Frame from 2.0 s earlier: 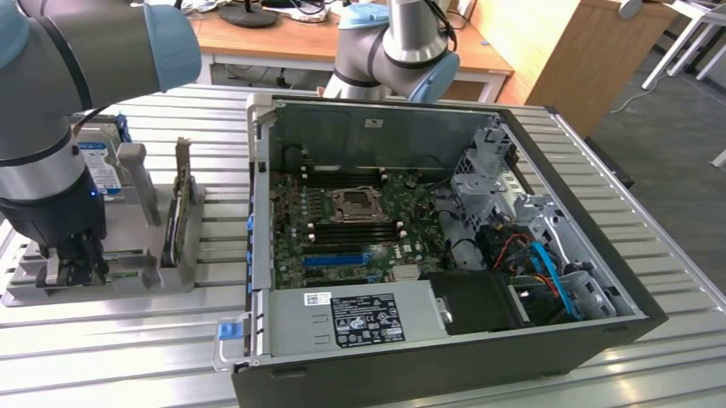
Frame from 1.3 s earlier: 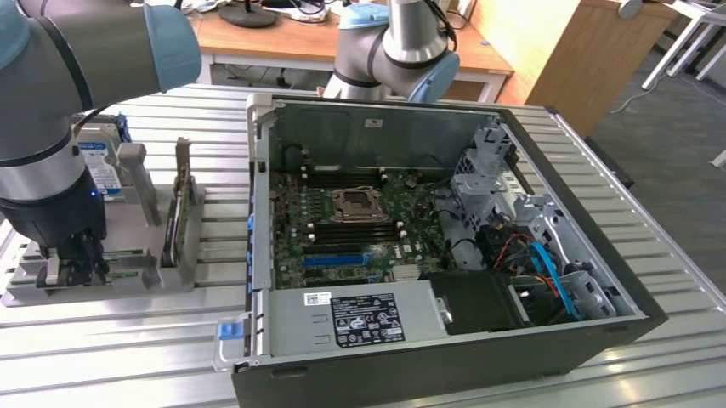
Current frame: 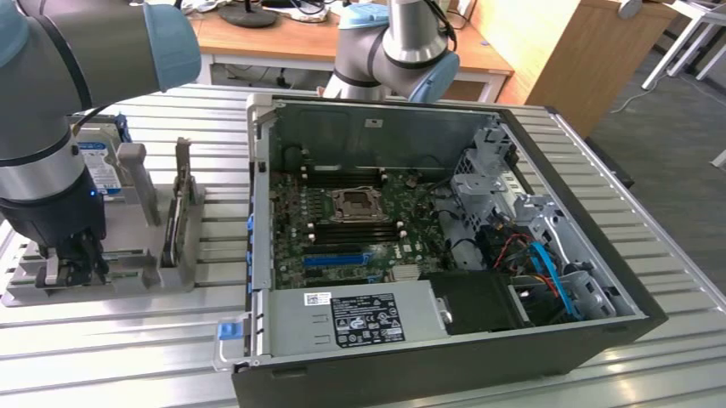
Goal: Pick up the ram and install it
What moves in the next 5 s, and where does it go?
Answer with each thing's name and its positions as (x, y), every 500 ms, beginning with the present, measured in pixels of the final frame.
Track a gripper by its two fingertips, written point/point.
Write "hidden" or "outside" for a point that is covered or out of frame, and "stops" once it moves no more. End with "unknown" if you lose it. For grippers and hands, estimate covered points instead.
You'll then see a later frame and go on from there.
green RAM stick: (77, 279) (77, 279) (77, 279) (76, 280) (76, 280) (76, 279) (74, 278) (72, 275) (68, 269) (64, 263) (59, 256)
black robot gripper: (100, 283)/(104, 272) (100, 283)/(104, 272) (100, 282)/(103, 273) (100, 280)/(102, 275) (100, 280)/(101, 277) (99, 279)/(100, 276) (98, 278)/(99, 275) (95, 274)/(96, 271) (91, 268)/(92, 265) (86, 261)/(88, 258) (81, 254)/(83, 251)

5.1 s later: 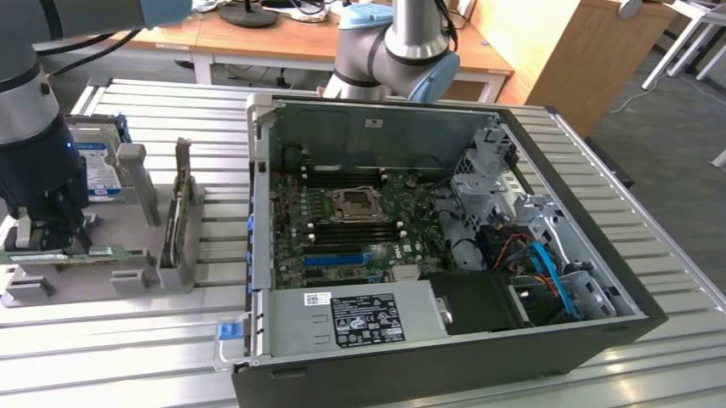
green RAM stick: (58, 255) (53, 246) (48, 237) (43, 228) (37, 219) (32, 210) (26, 200) (20, 189) (15, 179) (9, 169) (5, 163)
black robot gripper: (81, 253)/(82, 249) (74, 244)/(75, 240) (68, 235)/(69, 231) (62, 226)/(64, 222) (55, 216)/(56, 213) (49, 206)/(50, 203) (43, 196)/(44, 192) (36, 185)/(37, 182) (30, 175)/(31, 172) (23, 165)/(25, 161) (19, 159)/(20, 155)

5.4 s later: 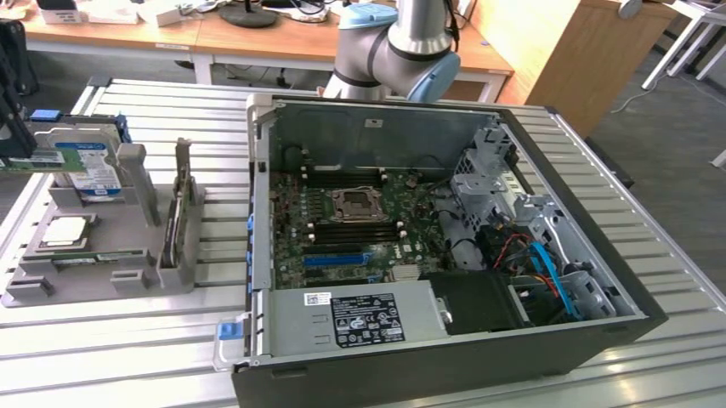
green RAM stick: (3, 160) (13, 160) (25, 160) (41, 160) (55, 160) (69, 160) (83, 161) (96, 161) (110, 161) (125, 161) (143, 162)
black robot gripper: (17, 155)/(18, 152) (28, 155)/(29, 152) (42, 156)/(43, 152) (60, 156)/(61, 153) (76, 156)/(77, 153) (93, 156)/(94, 153) (110, 157)/(111, 153) (124, 157)/(125, 154) (137, 158)/(139, 154) (152, 158)/(153, 154) (169, 159)/(170, 155)

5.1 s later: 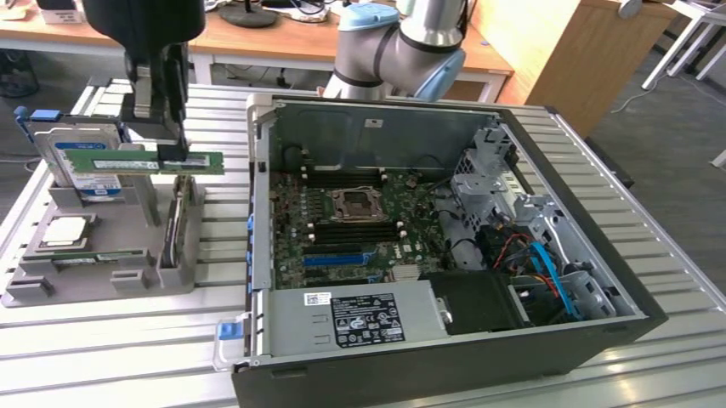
green RAM stick: (146, 162) (166, 163) (182, 163) (201, 163) (216, 164) (234, 165) (251, 165) (271, 166) (290, 166) (310, 167) (327, 168)
black robot gripper: (172, 159)/(174, 155) (192, 159)/(193, 156) (209, 160)/(210, 157) (228, 161)/(229, 158) (242, 161)/(244, 158) (261, 161)/(261, 158) (279, 162)/(279, 159) (298, 163)/(298, 159) (317, 163)/(317, 160) (337, 164)/(337, 160) (354, 164)/(354, 161)

